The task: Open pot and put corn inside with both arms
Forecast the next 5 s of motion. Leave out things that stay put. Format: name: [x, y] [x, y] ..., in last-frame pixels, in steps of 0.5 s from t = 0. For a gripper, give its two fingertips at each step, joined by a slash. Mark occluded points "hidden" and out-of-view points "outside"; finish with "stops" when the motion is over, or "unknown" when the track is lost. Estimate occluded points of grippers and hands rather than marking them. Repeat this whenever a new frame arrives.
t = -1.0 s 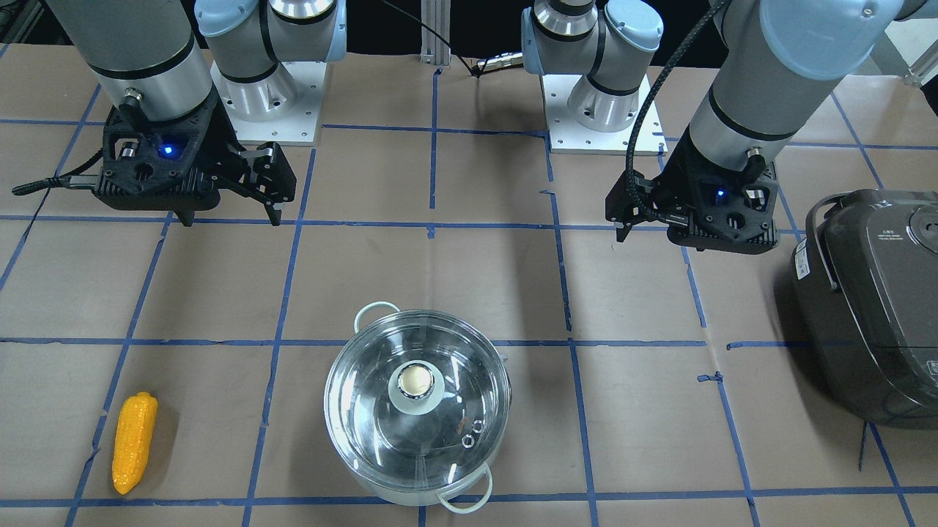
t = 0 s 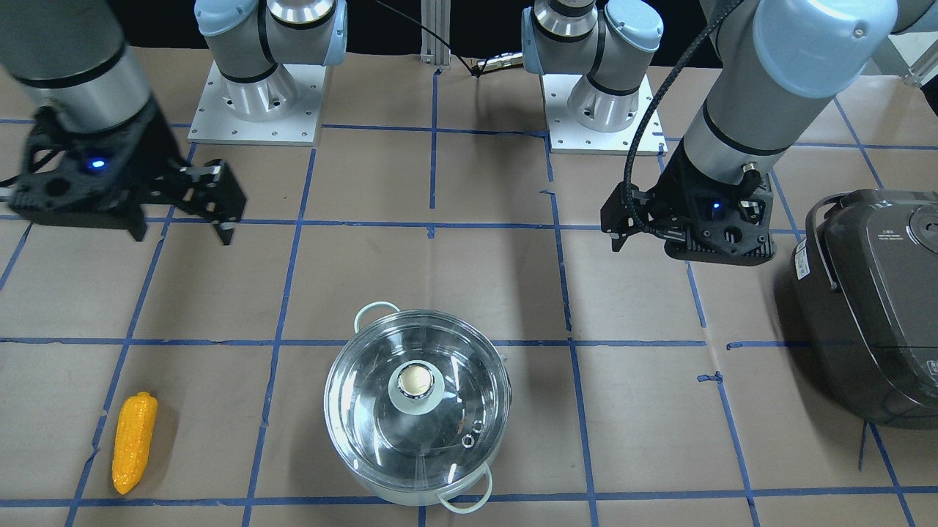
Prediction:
yellow corn cob: [133, 442] [133, 442] [133, 442] [132, 442] [136, 429] [146, 399] [157, 369] [231, 379] [335, 406] [416, 427] [413, 425]
glass pot lid with knob: [418, 398] [418, 398] [418, 398] [418, 398] [441, 399] [493, 400] [546, 401] [586, 410] [621, 423] [648, 434] [648, 438]
robot's left gripper: [687, 253]/[615, 247] [587, 316]/[513, 310] [451, 368]/[378, 361] [438, 374]/[368, 368] [433, 381]/[374, 374] [426, 381]/[389, 376] [522, 371]/[480, 364] [663, 400]/[624, 395] [676, 417]/[643, 412] [678, 423]/[644, 419] [706, 414]/[644, 410]
robot's right gripper: [229, 243]/[150, 239] [130, 355]/[56, 351] [128, 452]/[70, 452] [154, 443]/[107, 443] [148, 435]/[122, 436] [116, 395]/[86, 395] [149, 347]/[116, 348] [293, 382]/[261, 385] [411, 420]/[381, 424] [430, 417]/[403, 421] [442, 403]/[378, 411]

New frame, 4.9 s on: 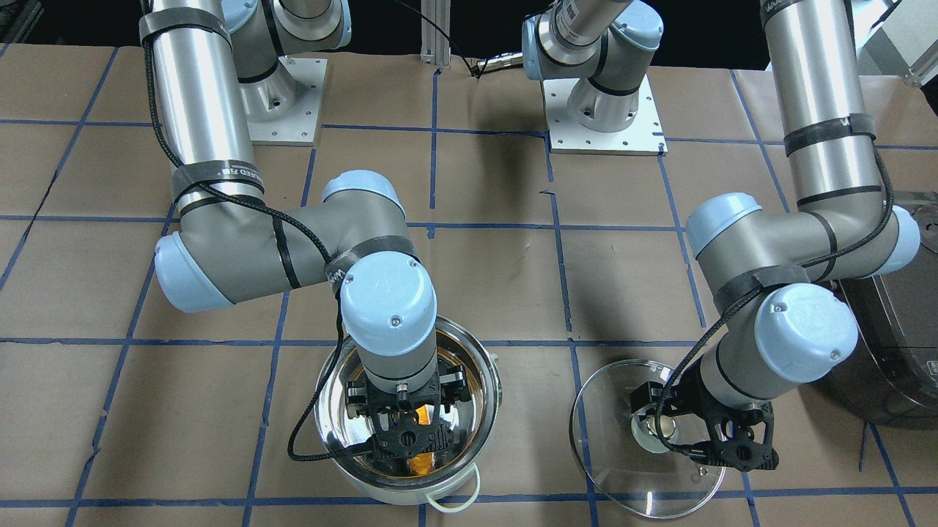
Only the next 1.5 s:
robot's left gripper: [703, 419]/[642, 414] [728, 307]/[656, 301] [708, 249]/[634, 238] [697, 250]/[624, 238]
robot's right gripper: [442, 406]/[382, 414] [389, 343]/[315, 347] [284, 226]/[210, 225] [279, 199]/[205, 198]

